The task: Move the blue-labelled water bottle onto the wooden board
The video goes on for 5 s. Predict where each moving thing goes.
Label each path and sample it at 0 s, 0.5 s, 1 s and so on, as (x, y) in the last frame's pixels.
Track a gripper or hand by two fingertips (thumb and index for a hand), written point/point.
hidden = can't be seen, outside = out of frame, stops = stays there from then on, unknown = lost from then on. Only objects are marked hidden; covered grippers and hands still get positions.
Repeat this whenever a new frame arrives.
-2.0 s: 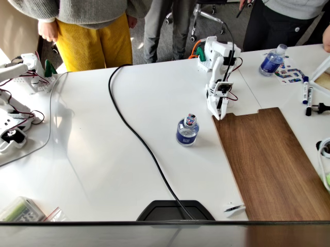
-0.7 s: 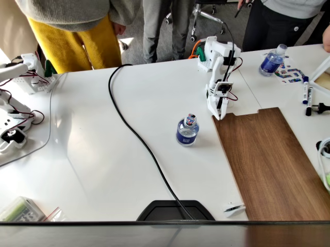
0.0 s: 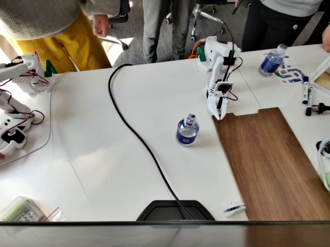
white robot gripper: (219, 120)/(221, 119) (218, 119)/(220, 119) (220, 114)/(223, 114) (223, 109)/(225, 108) (221, 103)/(224, 102) (214, 95)/(217, 95) (205, 91)/(208, 91) (200, 91)/(202, 91) (194, 91)/(199, 92) (193, 93)/(205, 97) (189, 98)/(202, 103)
operator's right-side hand: (95, 34)/(101, 37) (86, 42)/(94, 45) (80, 44)/(85, 48) (74, 47)/(75, 52) (61, 50)/(60, 55) (39, 52)/(36, 59) (23, 55)/(25, 66) (14, 48)/(17, 68) (14, 49)/(16, 68) stops
bystander's right-side hand: (323, 42)/(327, 51) (322, 41)/(327, 51) outside outside outside outside outside outside outside (295, 3)/(299, 10) (298, 21)/(304, 27)

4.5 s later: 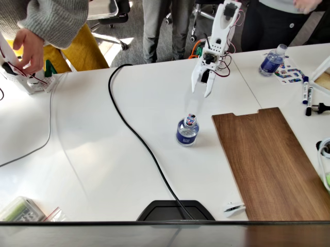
white robot gripper: (193, 93)/(205, 97) (189, 98)/(202, 103) (184, 103)/(198, 109) (184, 107)/(199, 113) (185, 109)/(200, 115) (186, 112)/(202, 117) (185, 113)/(201, 119) (183, 114)/(202, 121) (180, 115)/(201, 122) (177, 118)/(197, 125) (176, 122)/(194, 129)
bystander's right-side hand: (295, 3)/(299, 10) (298, 21)/(304, 27) (300, 40)/(310, 45) (301, 43)/(311, 48) stops

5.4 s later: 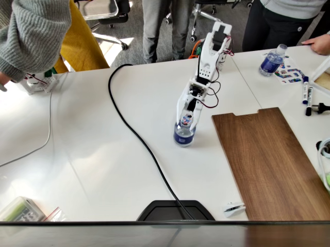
blue-labelled water bottle: (184, 131) (180, 130) (180, 130) (181, 129) (188, 128) (202, 131) (218, 132) (233, 134) (247, 134) (259, 133) (267, 132)
white robot gripper: (177, 125)/(191, 130) (175, 124)/(187, 129) (175, 124)/(187, 129) (175, 125)/(187, 129) (183, 123)/(196, 127) (201, 124)/(213, 128) (221, 127)/(233, 130) (241, 130)/(253, 132) (259, 130)/(270, 131) (275, 127)/(284, 128) (285, 124)/(293, 124)
operator's right-side hand: outside outside outside outside outside outside outside (0, 85)/(1, 100) (1, 85)/(1, 102) (3, 79)/(7, 103) (5, 80)/(13, 105)

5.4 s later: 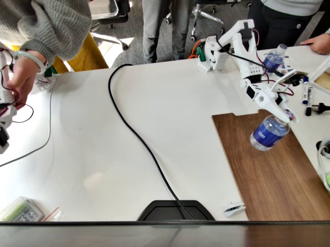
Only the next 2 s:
blue-labelled water bottle: (271, 131) (259, 136) (262, 136) stops
white robot gripper: (289, 122)/(298, 122) (273, 132)/(283, 131) (271, 134)/(284, 132) (270, 135)/(285, 132) (269, 137)/(286, 133)
operator's right-side hand: (7, 85)/(15, 109) (1, 85)/(11, 111) (5, 87)/(17, 112) (7, 89)/(19, 113) (8, 91)/(20, 114)

